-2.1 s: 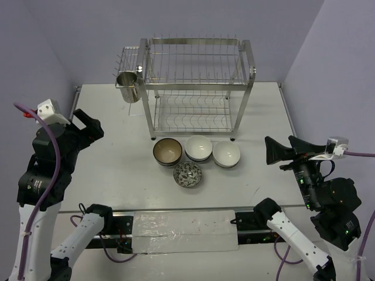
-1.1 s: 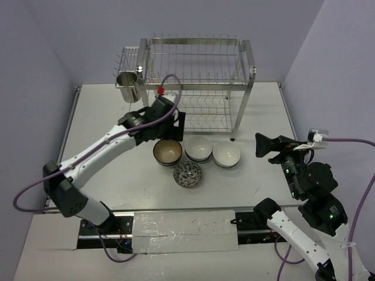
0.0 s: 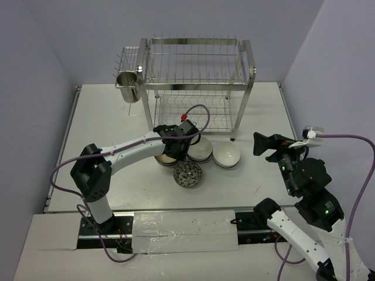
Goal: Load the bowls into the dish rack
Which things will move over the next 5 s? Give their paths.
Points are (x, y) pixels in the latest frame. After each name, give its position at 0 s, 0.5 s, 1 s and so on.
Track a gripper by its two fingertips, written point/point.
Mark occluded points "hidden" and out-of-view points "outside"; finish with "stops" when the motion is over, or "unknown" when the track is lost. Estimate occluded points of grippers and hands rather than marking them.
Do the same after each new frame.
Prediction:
teal bowl with tan interior: (168, 152) (165, 153) (172, 132) (176, 85) (173, 53) (166, 52) (157, 52) (159, 56) (158, 64) (156, 69) (156, 69)
robot's left gripper: (176, 157)/(181, 159) (178, 157)/(178, 157) (187, 137)/(187, 137) (186, 85)/(186, 85) (180, 49)/(180, 49) (168, 48)/(168, 48) (158, 47)/(158, 47) (168, 52)/(168, 52) (164, 62)/(164, 62) (159, 69)/(160, 69) (159, 69)/(160, 69)
robot's right gripper: (255, 133)/(277, 136) (257, 133)/(279, 136) (257, 133)/(279, 136) (256, 133)/(279, 135) (259, 135)/(281, 136) (257, 138)/(279, 137) (256, 140)/(279, 138) (257, 142)/(280, 139) (255, 144)/(279, 139) stops

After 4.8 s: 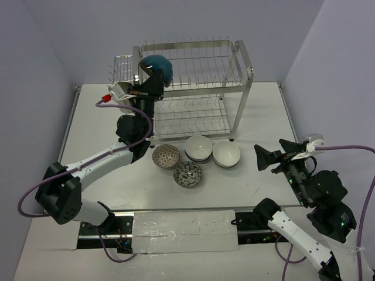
teal bowl with tan interior: (156, 70) (156, 68) (156, 58) (158, 59) (160, 64) (158, 66) (156, 71) (155, 74) (157, 72) (170, 66) (190, 64)
robot's left gripper: (159, 70)/(159, 70) (161, 66)/(162, 65) (163, 55)/(163, 55) (166, 55)/(167, 54) (163, 62)/(164, 62) (161, 66)/(161, 66) (159, 74)/(159, 74) (154, 82)/(155, 82) (152, 85)/(155, 84) (138, 81)/(147, 73) (133, 88)/(153, 82)
robot's right gripper: (255, 145)/(278, 139) (256, 146)/(279, 140) (255, 146)/(278, 140) (252, 147)/(274, 140) (248, 148)/(270, 139) (248, 149)/(269, 140) (247, 150)/(267, 140) (246, 150)/(267, 140) (245, 151)/(265, 141) (244, 150)/(264, 141) (232, 131)/(254, 123)

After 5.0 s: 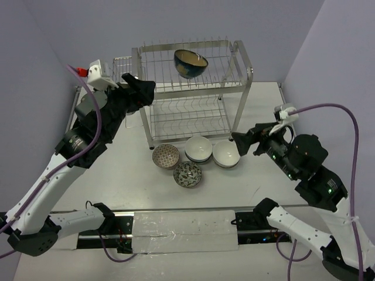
teal bowl with tan interior: (190, 64) (189, 65) (188, 65) (189, 65) (188, 65) (187, 65) (174, 61) (161, 59) (158, 62) (157, 68) (159, 74)
robot's left gripper: (134, 89)/(153, 82) (113, 85)/(136, 76) (121, 75)/(145, 69) (156, 61)/(173, 58) (168, 63)/(179, 61) (171, 62)/(173, 61) (159, 52)/(161, 52) (142, 50)/(144, 51) (143, 50)/(145, 51) (148, 61)/(149, 62) (152, 78)/(152, 79)
robot's right gripper: (232, 133)/(254, 125) (217, 77)/(242, 66) (195, 84)/(218, 73) (219, 99)/(243, 94) (226, 113)/(248, 109) (228, 115)/(250, 111) (229, 119)/(250, 115) (229, 122)/(250, 118) (227, 125)/(247, 120) (232, 126)/(252, 122) (230, 130)/(250, 126)

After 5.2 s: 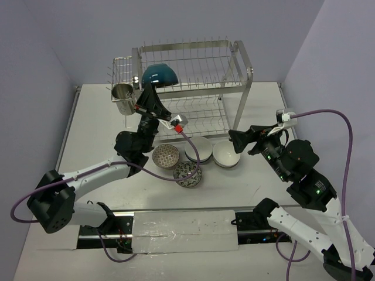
white bowl: (199, 149) (199, 149) (199, 149) (199, 149) (199, 149) (199, 149) (199, 149) (199, 149) (199, 149) (198, 148) (199, 135)
robot's left gripper: (151, 83)/(152, 83) (150, 94)/(153, 96) (151, 101)/(164, 109) (162, 117)/(189, 128) (179, 159)/(201, 166) (174, 153)/(190, 151) (181, 150)/(190, 149) (184, 150)/(188, 150) (185, 149)/(186, 149) (184, 147)/(185, 147) (186, 134)/(186, 134)
robot's right gripper: (230, 131)/(250, 127) (227, 133)/(246, 129) (224, 137)/(243, 133) (226, 138)/(246, 134) (230, 138)/(250, 137) stops

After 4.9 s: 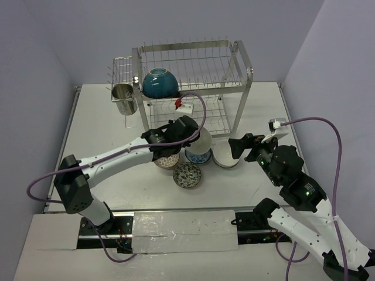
white bowl: (197, 140) (204, 115) (206, 74) (192, 50) (189, 54) (192, 64) (195, 72) (195, 76) stops
robot's left gripper: (184, 135)/(184, 135) (192, 112)/(192, 112) (191, 56)/(192, 57) (176, 36)/(176, 36) (183, 51)/(183, 52) (186, 62)/(186, 62) (189, 75)/(189, 75) (186, 88)/(188, 90) (184, 96)/(196, 106) (197, 123)/(218, 134) (187, 148)/(206, 153)
robot's right gripper: (230, 140)/(250, 138) (247, 135)/(268, 136) (249, 134)/(269, 136) (249, 135)/(269, 136) (251, 137)/(271, 138) (249, 138)/(269, 139) (248, 138)/(269, 139) (246, 139)/(266, 140) (243, 139)/(263, 139) (242, 139)/(261, 140) (225, 146)/(245, 147)

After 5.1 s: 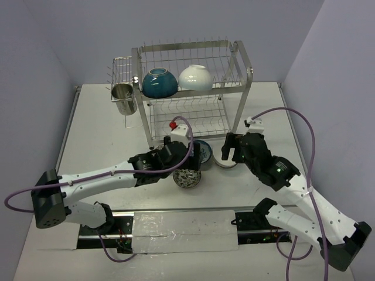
white bowl: (226, 154) (226, 154) (226, 154) (225, 153) (225, 153) (225, 149) (227, 142) (246, 100) (242, 51) (233, 41) (227, 63)
robot's left gripper: (182, 153)/(201, 157) (161, 163)/(179, 165) (157, 165)/(176, 166) (156, 164)/(174, 165) (154, 163)/(173, 165) (154, 163)/(173, 164) (155, 164)/(173, 165) (154, 161)/(173, 163) (147, 159)/(166, 160) (138, 162)/(158, 161) (135, 163)/(155, 161)
robot's right gripper: (223, 149)/(243, 149) (234, 149)/(246, 153) (235, 155)/(242, 159) (237, 156)/(239, 157) (237, 156)/(240, 158) (239, 154)/(239, 154) (242, 144)/(243, 144) (269, 96)/(270, 95) (262, 42)/(263, 42) (248, 36)/(249, 36) (237, 58)/(237, 57)

